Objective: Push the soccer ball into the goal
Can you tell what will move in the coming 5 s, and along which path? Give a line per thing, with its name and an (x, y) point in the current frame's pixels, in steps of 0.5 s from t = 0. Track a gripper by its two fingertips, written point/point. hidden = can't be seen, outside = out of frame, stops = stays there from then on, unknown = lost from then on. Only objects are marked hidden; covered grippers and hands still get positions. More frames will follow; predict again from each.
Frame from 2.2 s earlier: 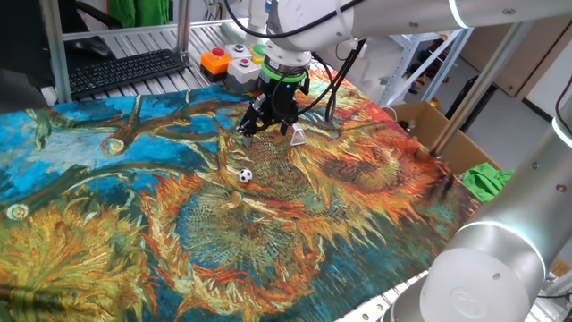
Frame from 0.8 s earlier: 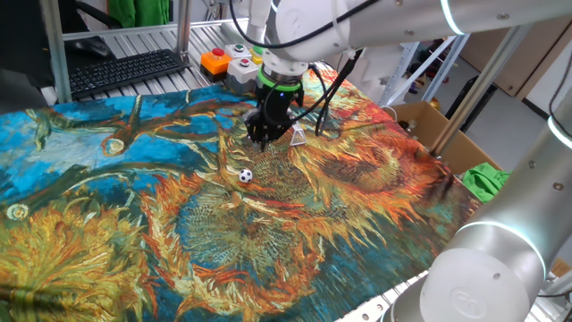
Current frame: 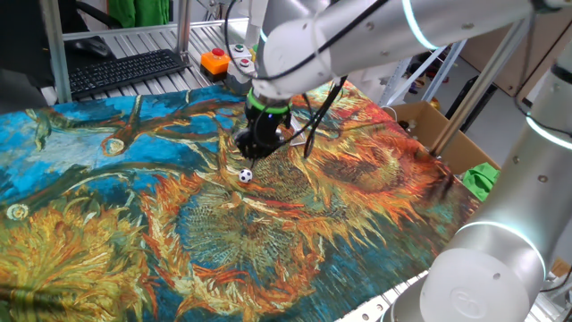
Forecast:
gripper: (250, 167)/(250, 167) (248, 176)/(248, 176) (247, 181)/(247, 181) (247, 184)/(247, 184) (247, 183)/(247, 183) (247, 183)/(247, 183) (248, 183)/(248, 183) (247, 183)/(247, 183) (246, 184)/(246, 184) (243, 181)/(243, 181) (239, 172)/(239, 172)

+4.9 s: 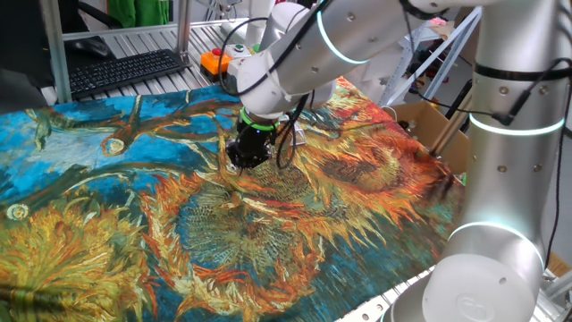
gripper: (239, 172)/(239, 172) (236, 167)/(236, 167) (224, 164)/(224, 164) (219, 160)/(219, 160) (217, 160)/(217, 160) (219, 160)/(219, 160) (229, 156)/(229, 156) (231, 152)/(231, 152) (224, 153)/(224, 153) (228, 165)/(228, 165) (233, 173)/(233, 173)

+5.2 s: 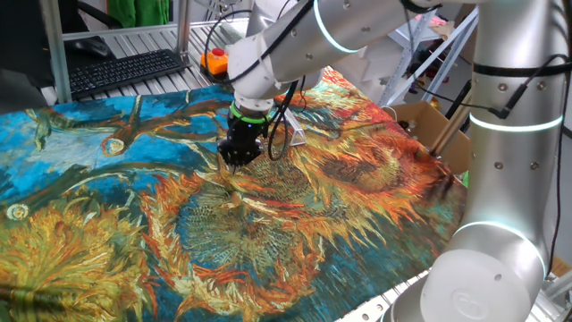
small black and white soccer ball: hidden (228, 151) (228, 151) (228, 151) (228, 151) (228, 151) (230, 151) (240, 152) (245, 155) (249, 160) (249, 160)
gripper: (233, 173)/(233, 173) (239, 164)/(239, 164) (238, 155)/(238, 155) (223, 152)/(223, 152) (218, 152)/(218, 152) (217, 153)/(217, 153) (220, 154)/(220, 154) (228, 154)/(228, 154) (237, 148)/(237, 148) (235, 149)/(235, 149) (236, 162)/(236, 162)

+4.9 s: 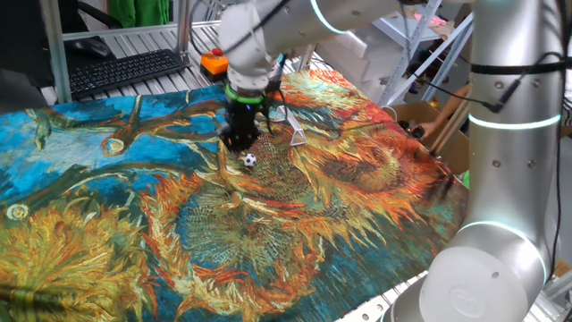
small black and white soccer ball: (249, 160) (249, 160) hidden hidden (238, 146) (238, 146) (239, 146) (239, 146) (239, 146) (239, 146) (250, 142)
gripper: (233, 158)/(233, 158) (243, 169)/(243, 169) (247, 167)/(247, 167) (248, 162)/(248, 162) (246, 153)/(246, 153) (242, 150)/(242, 150) (230, 153)/(230, 153) (224, 150)/(224, 150) (222, 149)/(222, 149) (225, 149)/(225, 149) (243, 146)/(243, 146)

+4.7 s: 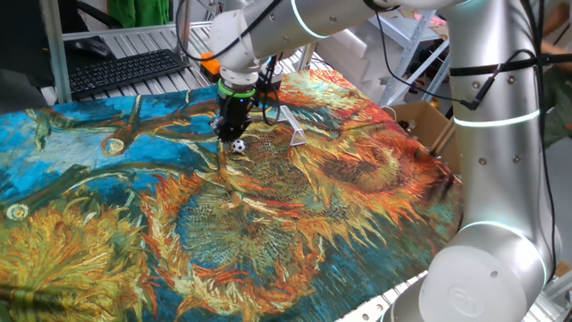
small black and white soccer ball: (239, 146) (258, 139) (267, 137) (270, 136) (273, 136) stops
gripper: (229, 150)/(229, 150) (248, 142)/(248, 142) (244, 143)/(244, 143) (249, 143)/(249, 143) (256, 141)/(256, 141) (260, 138)/(260, 138) (262, 138)/(262, 138) (263, 138)/(263, 138) (265, 136)/(265, 136) (265, 135)/(265, 135) (260, 136)/(260, 136)

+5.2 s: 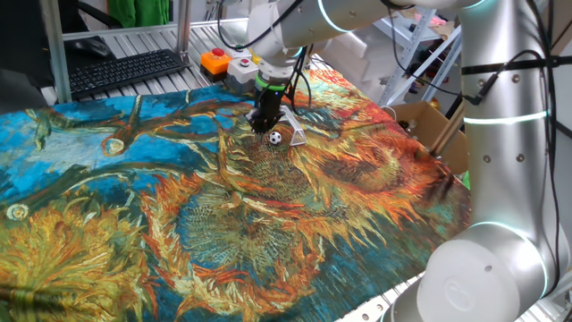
small black and white soccer ball: (275, 138) (275, 138) (275, 138) (275, 138) (275, 138) (275, 138) (282, 135) (287, 135) stops
gripper: (258, 142)/(258, 142) (251, 149)/(251, 149) (250, 148)/(250, 148) (253, 148)/(253, 148) (260, 148)/(260, 148) (266, 145)/(266, 145) (277, 141)/(277, 141) (272, 141)/(272, 141) (273, 139)/(273, 139) (279, 139)/(279, 139) (279, 139)/(279, 139)

